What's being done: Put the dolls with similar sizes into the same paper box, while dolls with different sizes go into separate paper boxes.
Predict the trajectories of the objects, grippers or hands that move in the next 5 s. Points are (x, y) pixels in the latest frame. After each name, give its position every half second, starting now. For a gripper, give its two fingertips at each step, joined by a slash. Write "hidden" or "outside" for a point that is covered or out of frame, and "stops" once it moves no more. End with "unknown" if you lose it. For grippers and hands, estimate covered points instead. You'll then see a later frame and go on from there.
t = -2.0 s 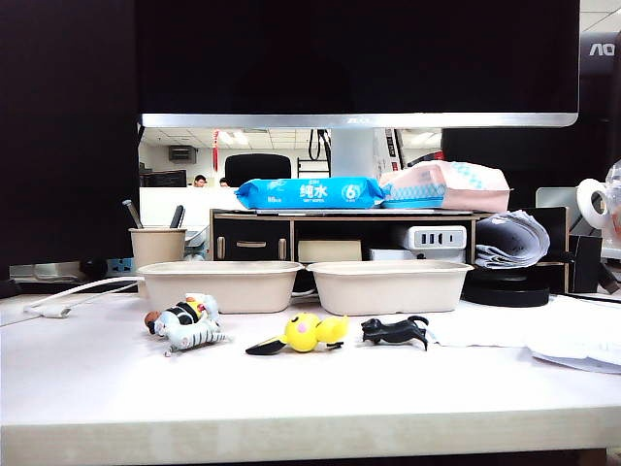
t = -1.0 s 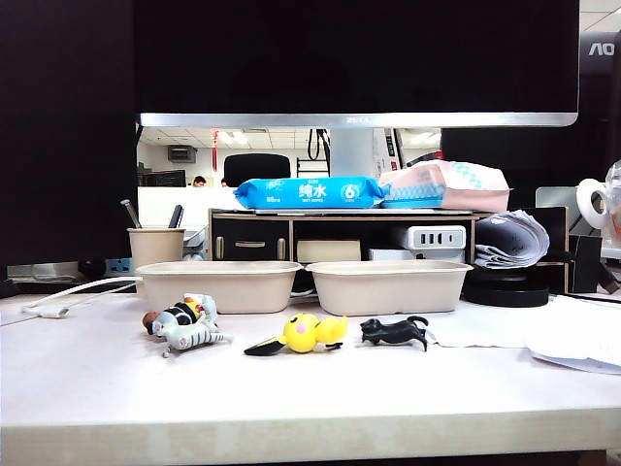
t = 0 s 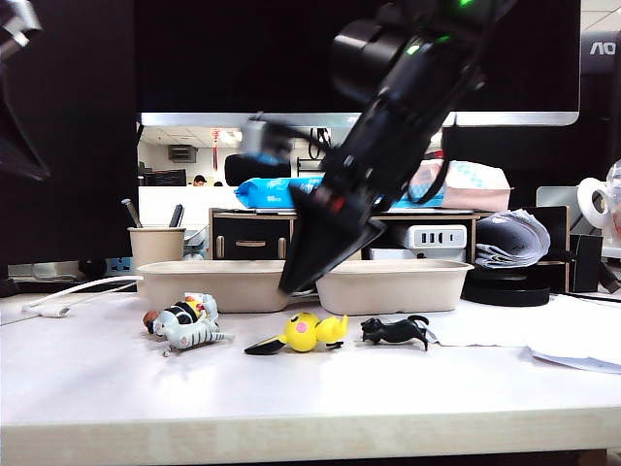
yellow Pikachu doll: (303, 334) (304, 332) (299, 327) (292, 276) (309, 266) (313, 249) (273, 176) hidden hidden hidden hidden
multicolored doll: (181, 315) (181, 315) (181, 315) (181, 315) (180, 311) (171, 306) (184, 236) hidden hidden hidden hidden
robot's left gripper: (41, 175)/(41, 175) (79, 211)/(79, 211) (99, 295)/(130, 287) (166, 301)/(204, 294) (165, 327)/(203, 321) (172, 329)/(187, 327) (191, 247)/(206, 244) (166, 236)/(189, 235) (186, 235)/(221, 220) (191, 292)/(228, 289) (180, 343)/(219, 343)
robot's right gripper: (281, 289)/(305, 282) (294, 348)/(310, 336) (287, 343)/(300, 335) (275, 285)/(291, 281) (294, 275)/(310, 271) (299, 262)/(315, 257) (261, 183)/(279, 180) (245, 214)/(266, 212) (260, 172)/(287, 174) (345, 264)/(369, 264) (365, 339)/(386, 332)

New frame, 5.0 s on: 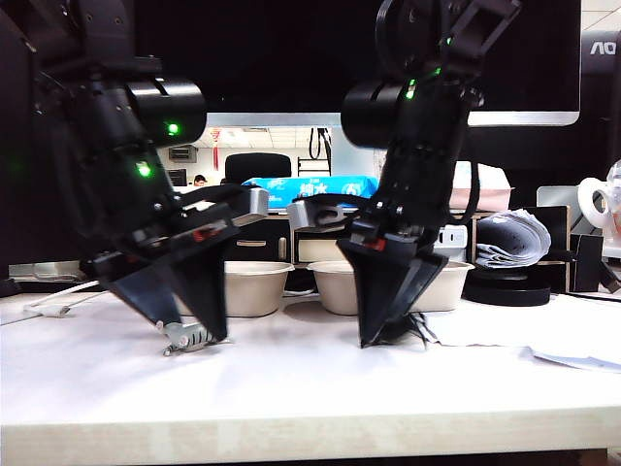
white striped cat doll: (193, 335) (197, 335) (223, 311) (292, 207) hidden hidden hidden hidden hidden hidden hidden
black cat doll: (394, 329) (327, 325) (312, 322) (335, 317) (335, 317) (335, 317) (331, 317) (338, 317) (356, 206) hidden hidden
robot's left gripper: (181, 343)/(219, 343) (211, 346)/(218, 346) (241, 337)/(247, 336) (321, 182)/(327, 180) (322, 232)/(368, 213) (310, 295)/(356, 287) (312, 321)/(351, 326) (338, 324)/(345, 324) (359, 207)/(366, 207) (349, 244)/(377, 245) (348, 162)/(351, 162)
robot's right gripper: (365, 340)/(386, 333) (377, 344)/(383, 342) (376, 319)/(387, 318) (445, 250)/(458, 250) (459, 247)/(472, 247) (454, 243)/(466, 243) (453, 243)/(466, 243) (451, 242)/(464, 242) (461, 235)/(474, 235) (470, 211)/(483, 211) (481, 145)/(482, 145)

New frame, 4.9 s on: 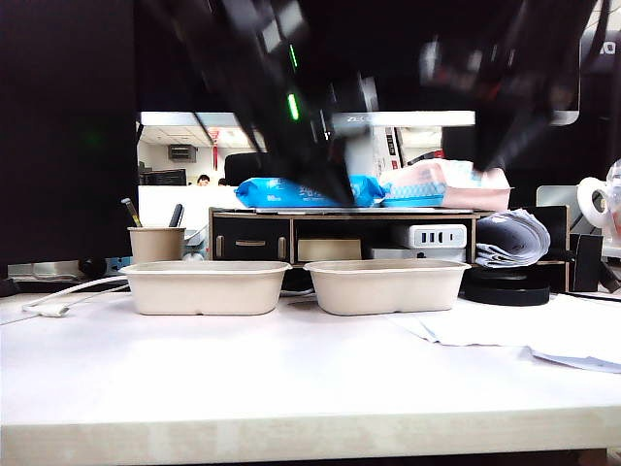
robot's left gripper: (352, 210)/(358, 210) outside outside outside outside outside outside outside stops
robot's right gripper: (476, 176)/(485, 176) outside outside outside stops

